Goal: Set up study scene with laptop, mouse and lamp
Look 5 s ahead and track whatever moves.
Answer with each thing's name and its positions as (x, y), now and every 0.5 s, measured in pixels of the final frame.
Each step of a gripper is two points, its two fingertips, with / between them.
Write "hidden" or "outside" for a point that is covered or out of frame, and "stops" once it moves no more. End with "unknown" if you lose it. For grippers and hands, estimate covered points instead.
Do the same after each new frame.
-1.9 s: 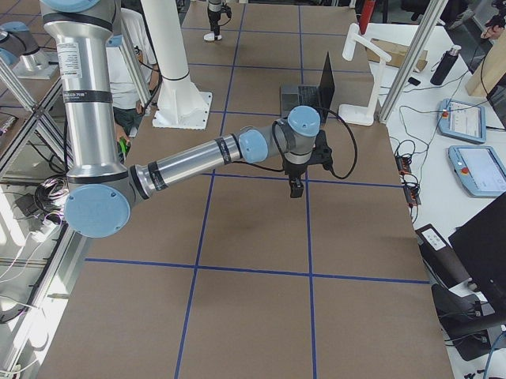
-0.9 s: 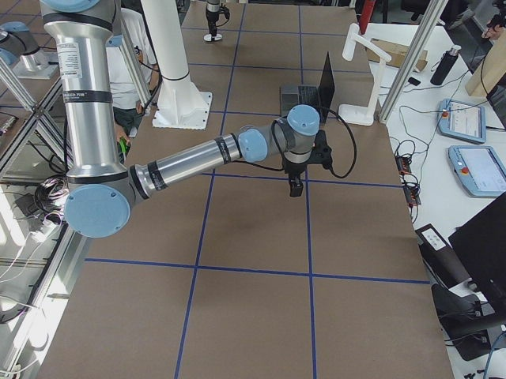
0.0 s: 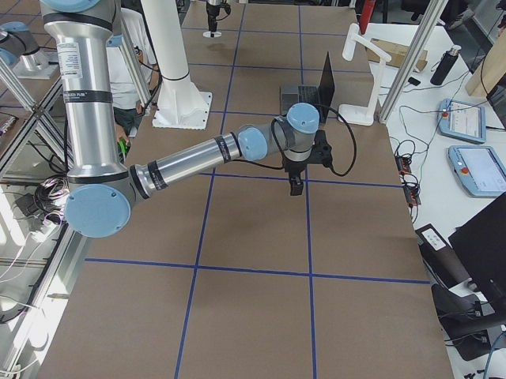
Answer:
white computer mouse: (212, 34) (218, 43) (224, 52) (236, 61) (251, 80) (264, 97) hidden hidden hidden hidden hidden
robot's left gripper: (203, 26)/(204, 30) (206, 34)/(207, 37) (215, 44)/(216, 47) (228, 55)/(230, 57) (242, 71)/(243, 74) (259, 93)/(260, 98) (277, 110)/(278, 116) (290, 120)/(291, 128) (300, 123)/(301, 131) stops
robot's right gripper: (288, 173)/(293, 194) (287, 174)/(292, 195) (288, 175)/(293, 196) (288, 177)/(294, 198) (288, 178)/(294, 199) (291, 181)/(296, 203) (294, 184)/(300, 206) stops

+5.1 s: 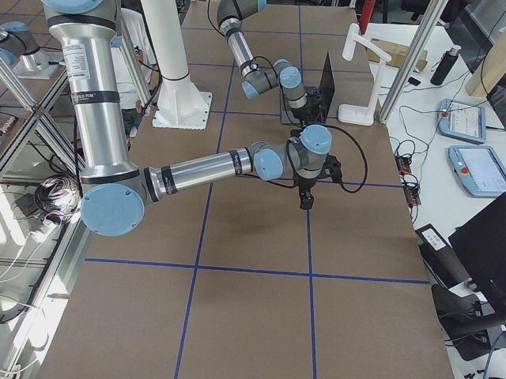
robot's left gripper: (303, 121)/(305, 132) (311, 112)/(313, 124) (310, 80)/(310, 91) (309, 43)/(307, 52) (304, 10)/(300, 18) outside/(291, 5) outside/(286, 3) outside/(286, 3) outside/(285, 1) outside outside
robot's right gripper: (297, 185)/(303, 207) (300, 183)/(306, 205) (305, 184)/(312, 205) (307, 185)/(314, 207) (300, 192)/(306, 214) (297, 190)/(303, 213) (295, 191)/(300, 214) (292, 192)/(296, 216) (289, 192)/(291, 216) stops

